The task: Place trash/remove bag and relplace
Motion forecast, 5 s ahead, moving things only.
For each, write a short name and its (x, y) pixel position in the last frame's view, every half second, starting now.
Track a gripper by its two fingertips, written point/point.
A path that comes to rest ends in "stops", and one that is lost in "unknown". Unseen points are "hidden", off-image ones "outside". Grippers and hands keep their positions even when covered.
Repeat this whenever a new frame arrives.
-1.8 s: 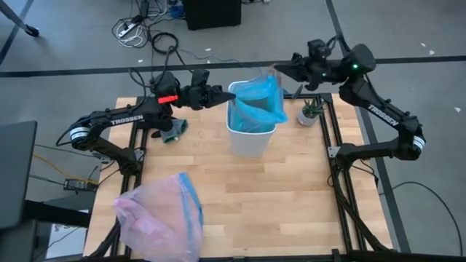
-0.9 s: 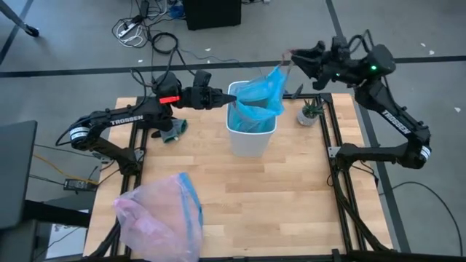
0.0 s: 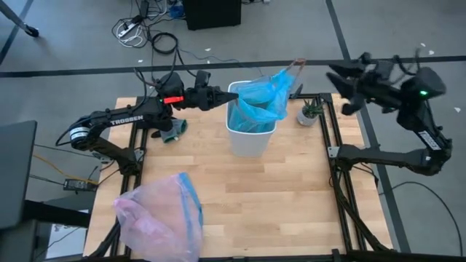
robot's left gripper: (238, 95)/(238, 95) (239, 98)/(239, 98) (240, 102)/(240, 102) (240, 104)/(240, 104) (240, 109)/(240, 109) (240, 102)/(239, 102) (240, 106)/(240, 106) (240, 109)/(240, 109) (241, 109)/(241, 109) (239, 114)/(239, 114) (232, 108)/(231, 108)
robot's right gripper: (322, 74)/(324, 66) (261, 103)/(262, 97) (244, 110)/(245, 104) (246, 100)/(246, 100) (252, 94)/(252, 94) (254, 97)/(254, 96) (248, 107)/(250, 94) (240, 108)/(241, 99) (241, 98)/(241, 98) (245, 86)/(245, 86) (246, 86)/(246, 86)

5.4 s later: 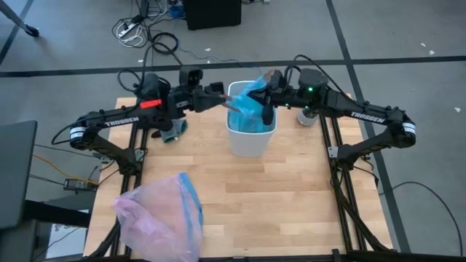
blue trash bag: (252, 107) (256, 105) (260, 103) (260, 103) (259, 103) (259, 102) (260, 94) (262, 98) (258, 94) (247, 92) (234, 100)
white plastic bin: (251, 120) (251, 120) (251, 120) (251, 120) (251, 120) (251, 120) (253, 119) (261, 132) (265, 145) stops
robot's left gripper: (225, 99)/(224, 99) (232, 102)/(232, 102) (232, 96)/(231, 96) (232, 96)/(232, 96) (233, 101)/(232, 101) (233, 101)/(232, 102) (222, 72)/(221, 73) (194, 39)/(193, 40) (184, 34)/(183, 35) (126, 12)/(126, 13) (114, 4)/(114, 6)
robot's right gripper: (246, 93)/(246, 93) (284, 81)/(286, 74) (292, 99)/(295, 93) (300, 88)/(306, 82) (297, 81)/(306, 73) (289, 76)/(292, 72) (309, 51)/(309, 51) (332, 30)/(332, 30) (336, 15)/(336, 15) (335, 1)/(335, 1) (282, 0)/(282, 0)

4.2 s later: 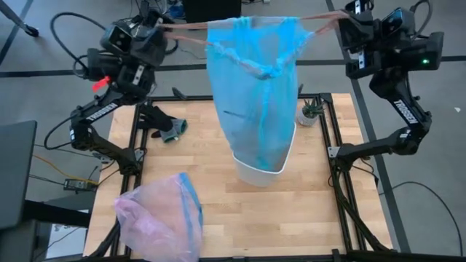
blue trash bag: (255, 87) (242, 95) (228, 103) (213, 110) (189, 109) (171, 109) (181, 125) (179, 127) stops
robot's left gripper: (161, 28)/(160, 29) (101, 0)/(101, 2) (159, 17)/(160, 17) (162, 50)/(162, 50) (128, 55)/(128, 55) (102, 42)/(102, 42) (151, 87)/(156, 90) (142, 123)/(148, 126) (130, 99)/(138, 99) (170, 77)/(176, 80) (222, 100)/(225, 103)
robot's right gripper: (344, 10)/(344, 10) outside (257, 18)/(257, 18) (229, 66)/(229, 66) (227, 68)/(227, 63) (266, 52)/(265, 45) (267, 78)/(269, 72) (265, 81)/(267, 75) (268, 80)/(270, 74) (278, 78)/(282, 72) (300, 101)/(303, 97)

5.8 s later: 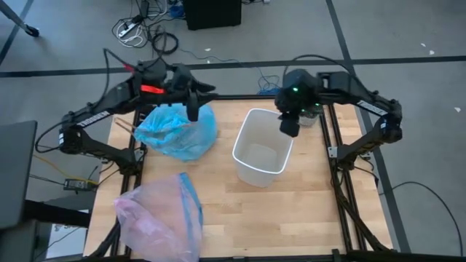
white plastic bin: (264, 147) (266, 146) (256, 119) (262, 112) (270, 112) (273, 120) (270, 123) (268, 127) stops
robot's left gripper: (217, 89)/(219, 96) (202, 83)/(206, 91) (198, 84)/(203, 91) (197, 84)/(202, 92) (197, 84)/(202, 92) (197, 84)/(202, 91) (193, 95)/(198, 102) (188, 119)/(193, 124) (186, 176)/(190, 181) (189, 200)/(197, 201) (193, 205)/(207, 208)
robot's right gripper: (278, 118)/(279, 113) (274, 117)/(274, 115) (261, 92)/(261, 91) (269, 86)/(269, 86) (272, 88)/(272, 88) (270, 94)/(270, 94) (267, 89)/(268, 82) (286, 75)/(287, 65) (317, 97)/(316, 85) (318, 103)/(319, 95) (306, 112)/(305, 106)

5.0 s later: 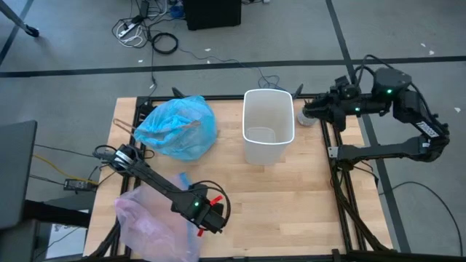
pink trash bag with blue rim: (162, 218) (162, 218) (162, 217) (185, 203) (214, 185) (235, 165) (233, 147) (228, 126) (234, 102) (245, 97) (256, 97)
robot's left gripper: (193, 205)/(207, 208) (197, 211)/(207, 211) (196, 208)/(197, 208) (219, 199)/(219, 199) (223, 169)/(223, 169) (222, 143)/(222, 143) (224, 119)/(224, 119) (225, 88)/(225, 88) (236, 61)/(236, 61) (243, 66)/(243, 66) (243, 60)/(243, 60)
robot's right gripper: (306, 112)/(305, 106) (305, 114)/(305, 107) (305, 111)/(305, 103) (306, 109)/(306, 103) (310, 123)/(308, 116) (287, 141)/(284, 131) (259, 131)/(261, 117) (265, 113)/(270, 98) (255, 107)/(262, 89) (272, 77)/(283, 60) (269, 75)/(281, 62)

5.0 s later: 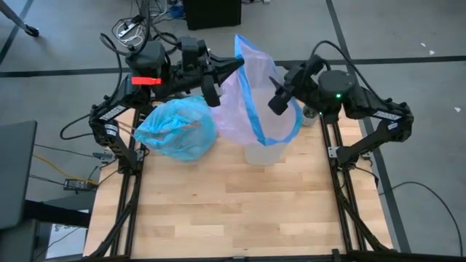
pink trash bag with blue rim: (256, 97) (266, 90) (280, 95) (281, 108) (280, 118) (276, 120) (271, 120) (266, 119) stops
robot's left gripper: (243, 60)/(243, 60) (245, 56)/(245, 56) (261, 66)/(261, 66) (261, 77)/(261, 77) (253, 90)/(253, 90) (243, 94)/(243, 94) (229, 94)/(229, 94) (220, 97)/(220, 97) (212, 97)/(212, 97) (218, 98)/(218, 98) (221, 101)/(221, 101)
robot's right gripper: (269, 75)/(281, 62) (295, 56)/(295, 56) (303, 58)/(303, 57) (313, 71)/(313, 71) (301, 95)/(301, 95) (277, 117)/(277, 117) (279, 96)/(279, 96) (279, 109)/(279, 102) (318, 70)/(325, 63) (293, 76)/(293, 76) (276, 96)/(276, 96)

